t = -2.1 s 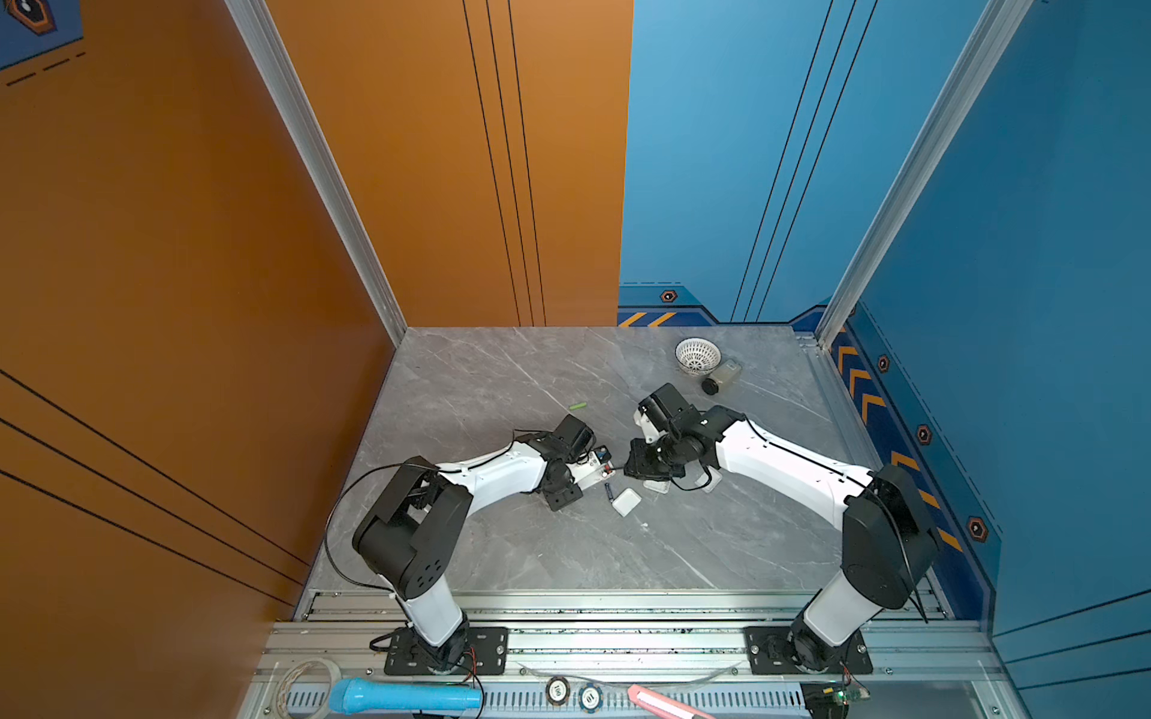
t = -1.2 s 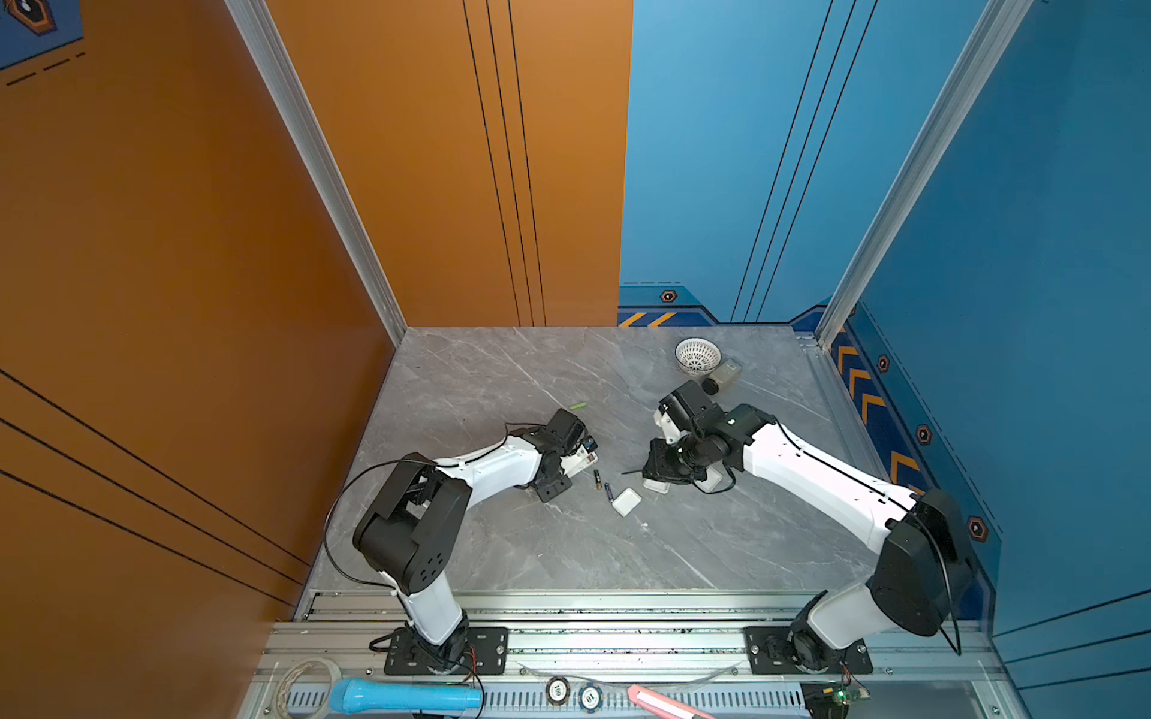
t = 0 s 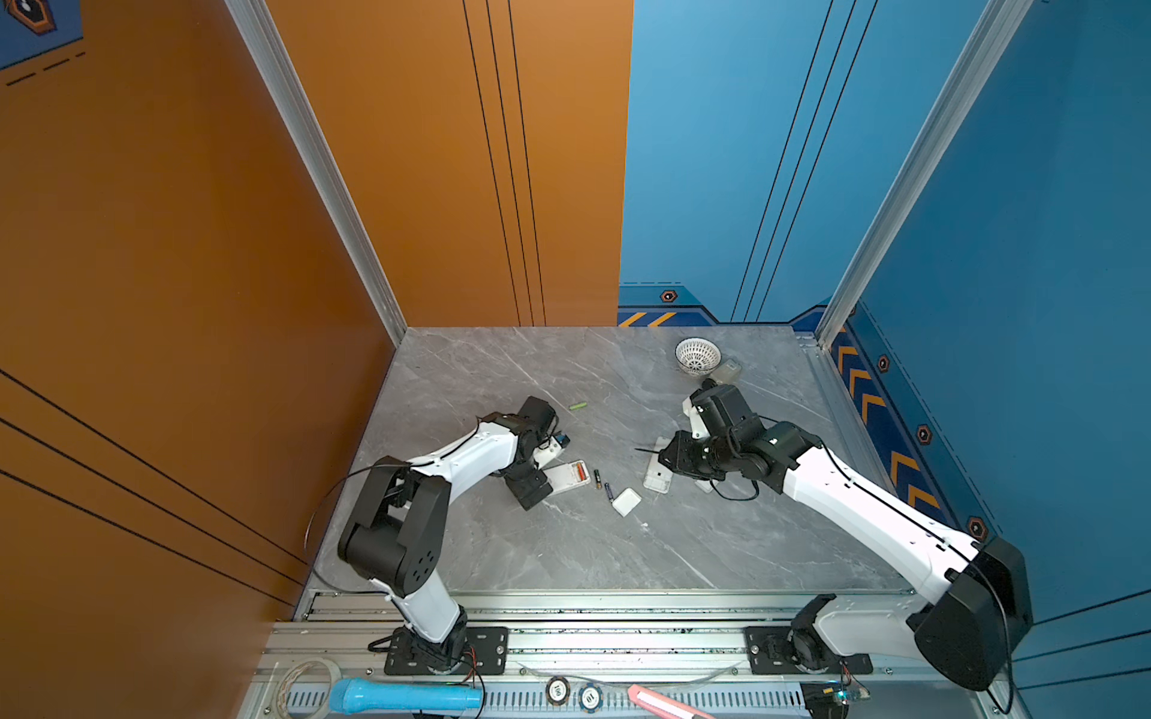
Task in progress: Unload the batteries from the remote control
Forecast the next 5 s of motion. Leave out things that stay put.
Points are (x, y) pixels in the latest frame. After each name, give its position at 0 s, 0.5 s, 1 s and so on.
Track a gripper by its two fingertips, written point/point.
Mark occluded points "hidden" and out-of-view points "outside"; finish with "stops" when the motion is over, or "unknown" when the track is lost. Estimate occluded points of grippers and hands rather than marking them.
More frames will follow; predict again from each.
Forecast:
orange battery: (581, 473) (581, 475) (581, 475) (582, 477) (583, 484) (577, 490) (567, 494) stops
black and yellow screwdriver: (671, 455) (671, 453) (671, 465) (671, 474) (671, 476) (659, 481) (628, 493) (608, 497) stops
robot's left gripper: (509, 467)/(534, 501) (524, 490)/(568, 474) (529, 526)/(543, 479) (535, 499)/(539, 457) (545, 486)/(549, 464) (553, 470)/(573, 458) (566, 461)/(587, 467) stops
robot's right gripper: (660, 459)/(671, 462) (662, 458)/(672, 461) (667, 478)/(677, 480) (667, 482)/(677, 484) (672, 480)/(682, 482) (654, 494)/(664, 490) (615, 512)/(621, 501) (603, 501)/(610, 490) stops

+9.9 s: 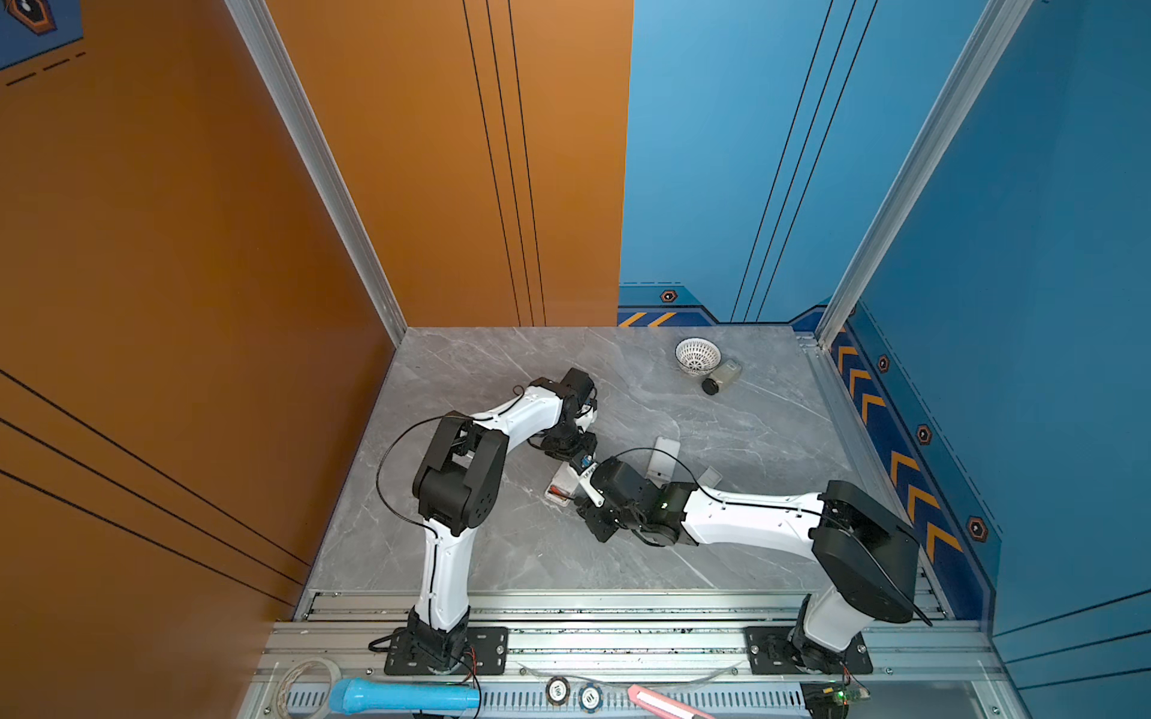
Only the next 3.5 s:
orange battery: (558, 494) (565, 494) hidden (597, 498) stops
black and yellow screwdriver: (590, 509) (597, 507) (593, 516) (621, 502) (684, 474) (696, 478) (674, 480) (674, 480)
small white battery cover: (709, 480) (709, 480) (709, 480) (709, 480) hidden hidden (719, 408) (721, 412)
robot's left gripper: (571, 461)/(590, 468) (568, 460)/(589, 463) (561, 461)/(583, 458) (552, 464)/(574, 460) (543, 440)/(584, 428) (529, 405)/(571, 392) (448, 450)/(492, 434) (437, 464)/(481, 458)
robot's right gripper: (579, 512)/(588, 504) (588, 509)/(597, 501) (595, 512)/(605, 504) (615, 500)/(627, 494) (702, 475)/(715, 475) (685, 471)/(721, 479) (783, 429)/(825, 452) (762, 460)/(807, 473)

